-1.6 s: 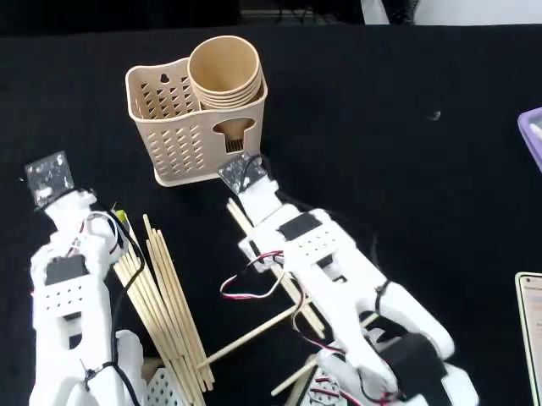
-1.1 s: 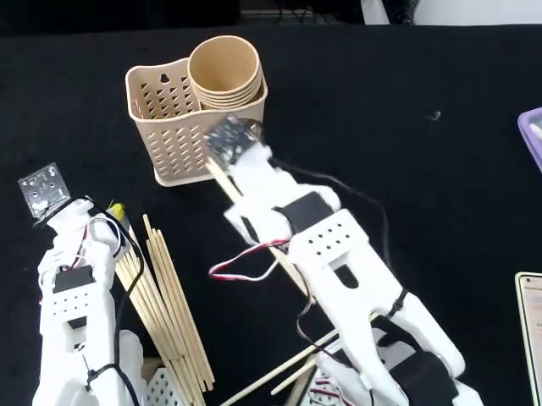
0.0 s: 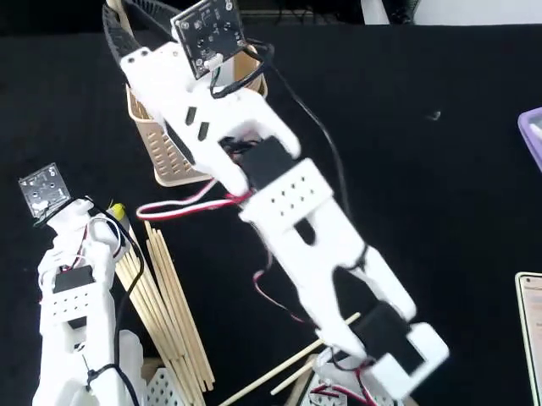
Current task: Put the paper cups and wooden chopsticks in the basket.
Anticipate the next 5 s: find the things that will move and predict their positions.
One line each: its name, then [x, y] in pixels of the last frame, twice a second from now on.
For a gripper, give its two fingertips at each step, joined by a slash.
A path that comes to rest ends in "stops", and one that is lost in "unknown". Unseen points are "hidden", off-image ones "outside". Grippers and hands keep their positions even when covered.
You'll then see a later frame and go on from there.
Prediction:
wooden chopstick: [154, 61] [156, 76] [158, 92] [160, 104] stops
wooden chopstick: [152, 69] [154, 82] [156, 95] [158, 106] stops
wooden chopstick: [289, 361] [289, 361] [289, 361] [289, 361] [289, 361] [289, 361] [289, 361] [289, 361] [289, 361] [285, 357] [280, 351]
wooden chopstick: [337, 344] [337, 344] [337, 344] [337, 344] [337, 344] [337, 344] [337, 344] [337, 344] [337, 344] [320, 348] [298, 353]
right gripper: [107, 7]/[124, 0] [159, 59]/[179, 49] [211, 111]/[234, 98] [266, 173]/[287, 157] [332, 276]/[336, 253] [361, 292]/[361, 268] [379, 286]/[380, 263] [398, 281]/[400, 257] [394, 303]/[399, 278] [379, 302]/[389, 279] [362, 296]/[377, 277]

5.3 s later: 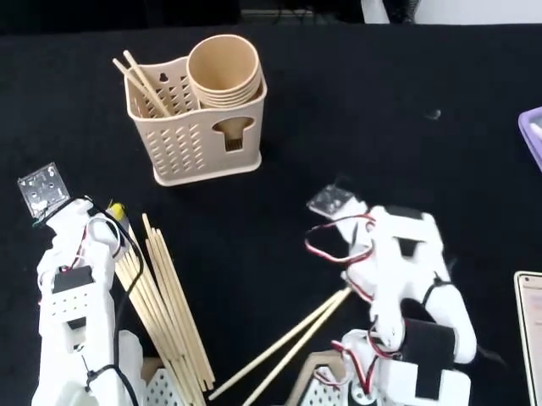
wooden chopstick: [276, 345] [274, 340] [274, 340] [275, 337] [281, 323] [281, 323] [276, 320] [286, 289] [319, 246] [303, 237] [301, 255]
wooden chopstick: [296, 348] [280, 333] [287, 344] [284, 348] [274, 342] [274, 342] [273, 333] [277, 297] [309, 249] [292, 235] [288, 254]
wooden chopstick: [172, 289] [172, 289] [172, 289] [172, 289] [172, 289] [172, 289] [171, 289] [169, 259] [169, 250] stops
wooden chopstick: [185, 305] [185, 305] [185, 305] [185, 305] [185, 305] [185, 305] [184, 297] [174, 240] [171, 226] stops
wooden chopstick: [178, 313] [178, 313] [178, 313] [178, 313] [178, 313] [178, 313] [177, 308] [170, 285] [168, 280] stops
right gripper: [349, 285]/[364, 270] [312, 261]/[325, 251] [315, 272]/[325, 254] [302, 311]/[300, 290] [300, 319]/[294, 303] [299, 321]/[293, 307] [297, 319]/[293, 308] [314, 294]/[314, 285] [346, 259]/[348, 250] [320, 252]/[326, 242] [305, 268]/[317, 250]

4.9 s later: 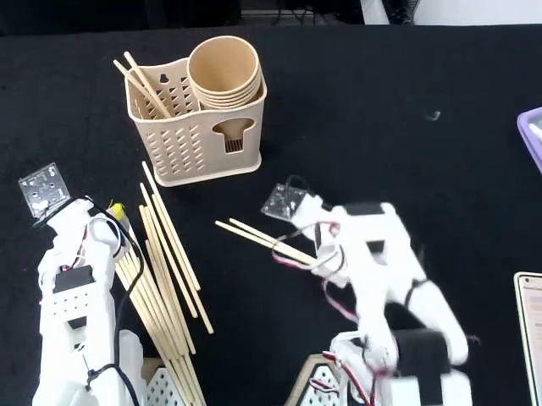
wooden chopstick: [301, 255] [301, 255] [301, 255] [305, 245] [235, 174] [179, 74] [162, 65] [158, 86] [159, 101] stops
wooden chopstick: [288, 254] [288, 254] [288, 254] [290, 244] [225, 169] [174, 71] [157, 64] [153, 87] [156, 104] stops
left gripper: [95, 222]/[118, 207] [95, 222]/[118, 207] [95, 222]/[118, 207] [95, 222]/[118, 207] [95, 222]/[118, 207] [95, 222]/[118, 207] [95, 222]/[118, 207] [95, 222]/[118, 207] [91, 222]/[113, 207] [86, 222]/[107, 206] [86, 221]/[106, 203]
right gripper: [313, 271]/[324, 253] [272, 255]/[285, 236] [268, 251]/[279, 236] [275, 240]/[280, 231] [213, 169]/[224, 159] [138, 16]/[156, 5] [137, 46]/[153, 39] [161, 107]/[182, 95] [172, 202]/[195, 185] [160, 265]/[180, 248] [158, 262]/[176, 245]

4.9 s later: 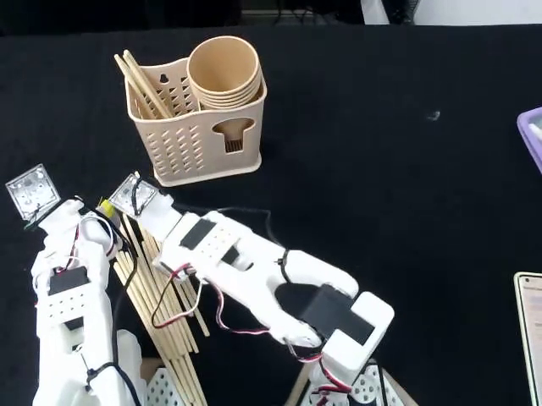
wooden chopstick: [165, 250] [165, 250] [162, 256] [168, 250] [170, 189] [167, 99] [163, 69] [160, 72] [178, 87] [191, 97] [191, 97]
wooden chopstick: [170, 233] [179, 230] [184, 228] [185, 228] [185, 228] [185, 228] [185, 228] [185, 228] [185, 228] [185, 228] [178, 232]
wooden chopstick: [169, 280] [169, 280] [182, 314] [199, 333] [204, 329] stops
right gripper: [158, 261]/[176, 244] [159, 268]/[173, 253] [158, 267]/[167, 257] [168, 257]/[174, 250] [168, 191]/[176, 184] [157, 89]/[167, 83] [145, 44]/[156, 38] [141, 46]/[151, 40] [148, 62]/[164, 52] [171, 201]/[190, 185] [177, 289]/[195, 272]

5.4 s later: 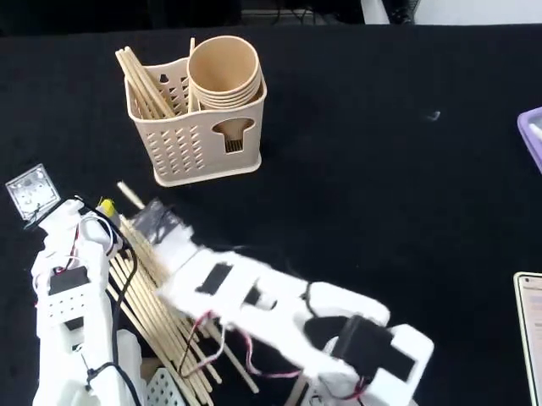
wooden chopstick: [170, 237] [173, 239] [174, 238] [174, 240] [173, 245] [172, 245] [172, 245] [175, 243] [178, 213] [181, 201] [185, 195]
wooden chopstick: [206, 327] [231, 299] [236, 298] [245, 290] [252, 280] [241, 270] [234, 264] [227, 266] [223, 254] [216, 245] [208, 238]
right gripper: [169, 292]/[185, 274] [185, 267]/[198, 252] [183, 264]/[197, 249] [187, 255]/[203, 238] [191, 250]/[209, 231] [177, 256]/[199, 236] [176, 265]/[198, 245] [179, 256]/[193, 242] [192, 237]/[201, 229] [192, 235]/[204, 221] [188, 237]/[206, 216]

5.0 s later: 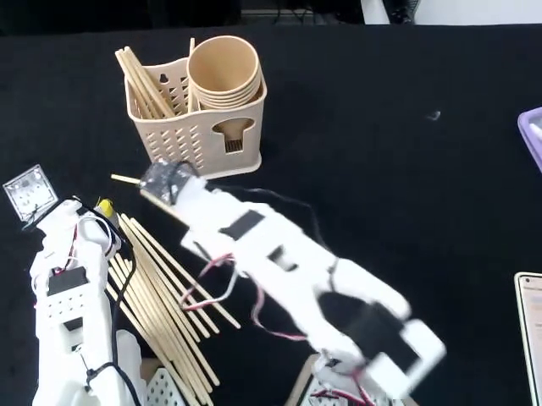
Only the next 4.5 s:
wooden chopstick: [185, 195] [185, 195] [182, 200] [179, 206] [176, 212] [176, 214] [165, 168] [149, 68] [145, 48] [156, 78]
wooden chopstick: [208, 238] [209, 246] [209, 246] [209, 246] [209, 246] [212, 243] [206, 206] [176, 115] [156, 83] [157, 93]
right gripper: [188, 237]/[206, 216] [194, 242]/[213, 206] [191, 242]/[210, 210] [189, 242]/[207, 215] [186, 243]/[203, 220] [187, 234]/[196, 222] [187, 201]/[196, 194] [162, 100]/[177, 90] [136, 54]/[153, 46] [146, 76]/[167, 65]

